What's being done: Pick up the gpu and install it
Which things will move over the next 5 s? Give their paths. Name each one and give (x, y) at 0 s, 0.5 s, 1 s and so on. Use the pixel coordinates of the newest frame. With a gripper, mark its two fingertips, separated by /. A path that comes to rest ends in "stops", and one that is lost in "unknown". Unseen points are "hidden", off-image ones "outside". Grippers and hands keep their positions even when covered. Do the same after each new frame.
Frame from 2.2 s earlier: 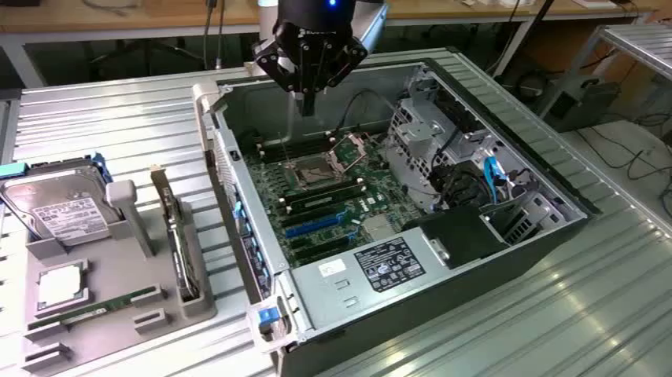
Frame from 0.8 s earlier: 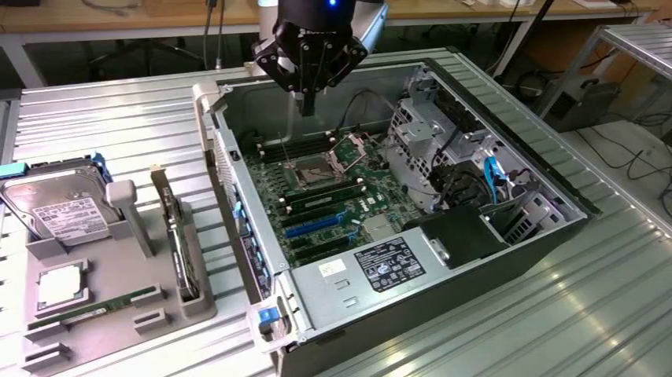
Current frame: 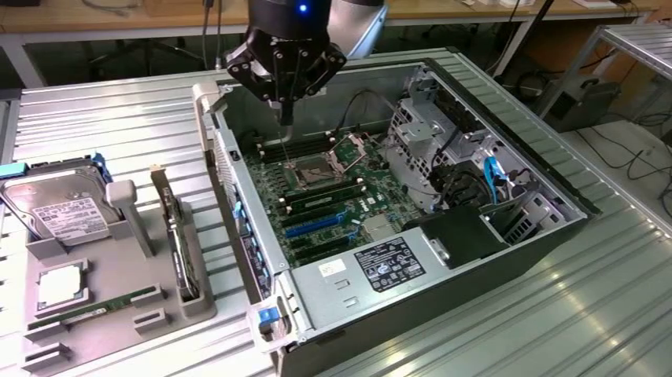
gripper: (283, 122)/(282, 122) (265, 131)/(265, 131) (247, 139)/(247, 139) (231, 148)/(230, 148) (213, 157)/(212, 157) (186, 171)/(186, 171) (160, 184)/(159, 184) (156, 188)/(155, 188) (156, 188)/(155, 188) (156, 188)/(155, 188) (167, 186)/(144, 190)

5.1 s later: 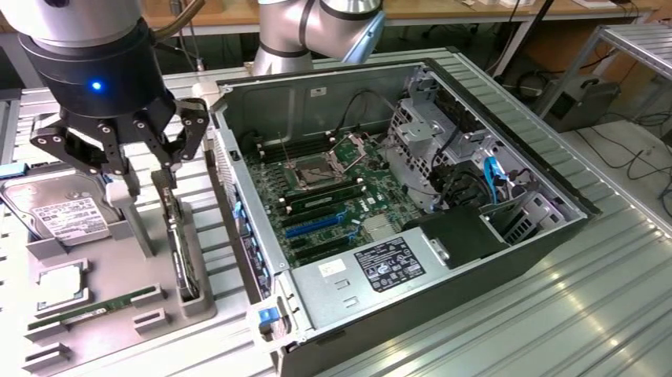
gripper: (169, 185)/(142, 190) (174, 192)/(142, 198) (175, 197)/(144, 203) (177, 201)/(147, 207) (179, 205)/(149, 211) (180, 210)/(150, 216) (181, 214)/(152, 221) (182, 218)/(154, 225) (184, 225)/(156, 231) (186, 232)/(158, 239) (187, 238)/(160, 244)

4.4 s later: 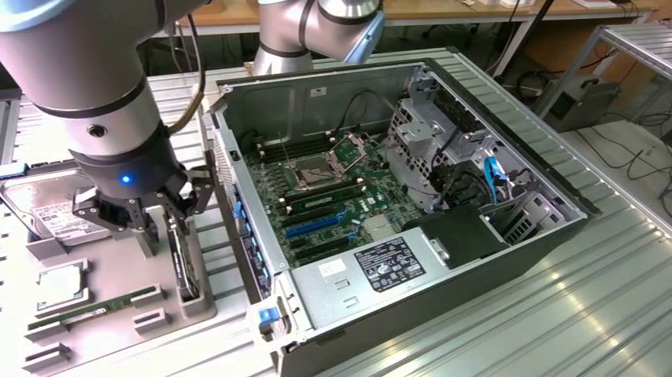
graphics card: (178, 245) (178, 245) (178, 245) (178, 245) (178, 245) (177, 245) (177, 244) (178, 243) (176, 236) (172, 227) (168, 214)
gripper: (185, 231)/(158, 238) (187, 237)/(160, 243) (188, 241)/(162, 248) (189, 243)/(163, 250) (191, 244)/(165, 251) (189, 245)/(167, 251) (186, 246)/(172, 250) (186, 241)/(173, 245) (184, 234)/(171, 238) (180, 225)/(166, 229) (175, 213)/(161, 217)

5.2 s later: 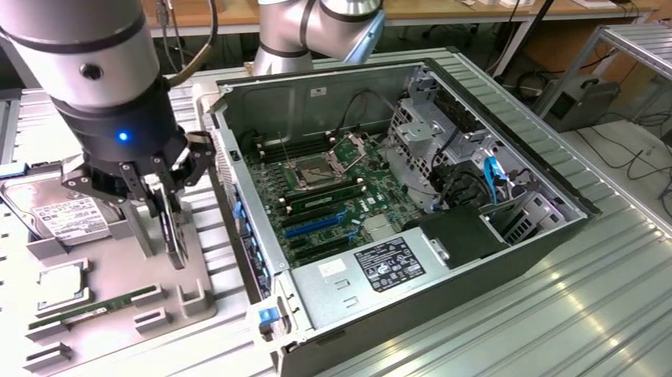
graphics card: (166, 209) (166, 198) (166, 186) (177, 175) (196, 163) (218, 155) (242, 151) (266, 148) (291, 145) (315, 142) (333, 140)
gripper: (174, 208)/(159, 212) (174, 194)/(158, 198) (176, 181)/(159, 185) (183, 167)/(165, 171) (202, 148)/(183, 151) (224, 137)/(206, 140) (248, 132)/(230, 135) (271, 128)/(254, 131) (296, 125)/(280, 128) (318, 127)/(303, 130) (337, 128)/(324, 130)

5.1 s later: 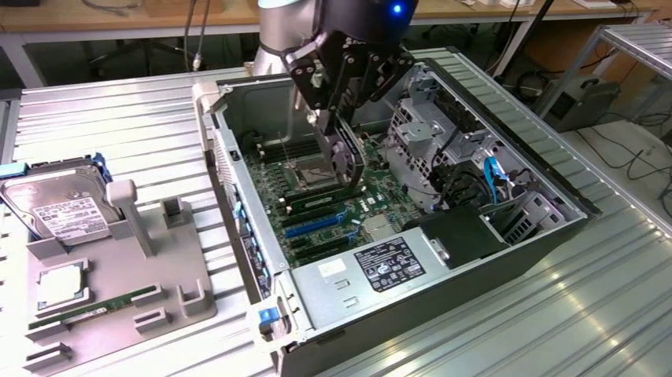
graphics card: (336, 139) (339, 143) (340, 146) (340, 146) (340, 146) (350, 143) (358, 141) stops
gripper: (340, 129)/(327, 131) (343, 134)/(330, 136) (343, 134)/(330, 137) (343, 134)/(330, 137) (343, 134)/(331, 137) (357, 132)/(345, 134) (369, 131)/(357, 133) (369, 132)/(358, 135) (368, 133)/(358, 137) stops

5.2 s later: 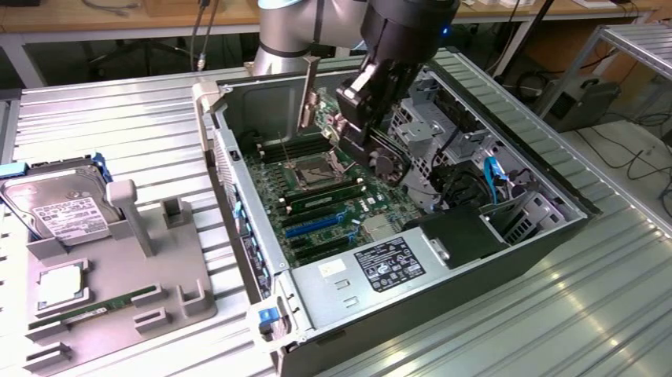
graphics card: (355, 138) (353, 138) (351, 140) (350, 141) (348, 143) (345, 145) (343, 147) (342, 150) (341, 154) (339, 157) (338, 161)
gripper: (367, 135)/(359, 141) (366, 136)/(359, 143) (365, 137)/(360, 145) (364, 138)/(360, 147) (362, 139)/(360, 148) (361, 138)/(360, 148) (359, 139)/(359, 149) (357, 141)/(359, 151) (356, 142)/(359, 152) (354, 145)/(359, 154) (353, 147)/(359, 157)

